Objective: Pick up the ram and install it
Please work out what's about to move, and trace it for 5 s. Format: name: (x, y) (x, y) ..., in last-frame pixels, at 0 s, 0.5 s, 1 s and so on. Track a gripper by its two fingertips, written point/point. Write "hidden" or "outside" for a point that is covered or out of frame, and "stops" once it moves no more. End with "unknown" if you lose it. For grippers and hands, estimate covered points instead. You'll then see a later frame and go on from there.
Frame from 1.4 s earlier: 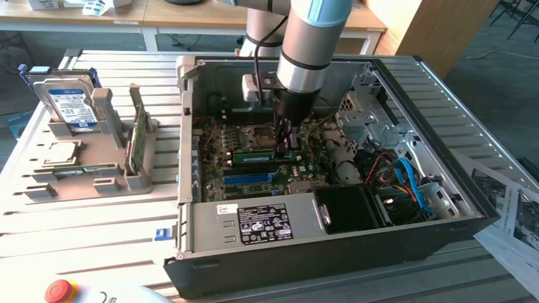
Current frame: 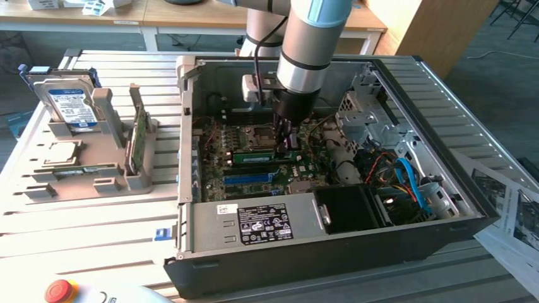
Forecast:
gripper: (277, 156)/(277, 157) (276, 155)/(278, 159) (276, 151)/(278, 162) (276, 151)/(278, 162) (276, 151)/(278, 161) (277, 148)/(279, 158) (278, 142)/(280, 153) (279, 136)/(282, 146) (280, 129)/(283, 139) (282, 122)/(285, 132) (284, 113)/(287, 124)

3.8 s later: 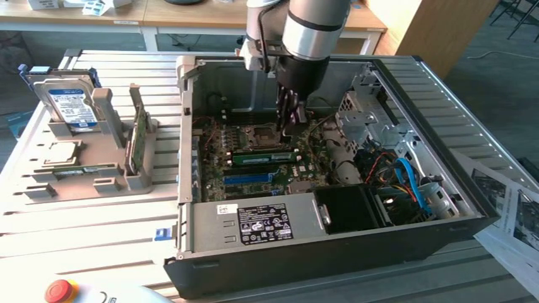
gripper: (280, 132)/(283, 142) (281, 125)/(284, 135) (283, 117)/(286, 127) (285, 108)/(288, 119) (286, 100)/(290, 111) (288, 94)/(291, 104) (289, 88)/(293, 98) stops

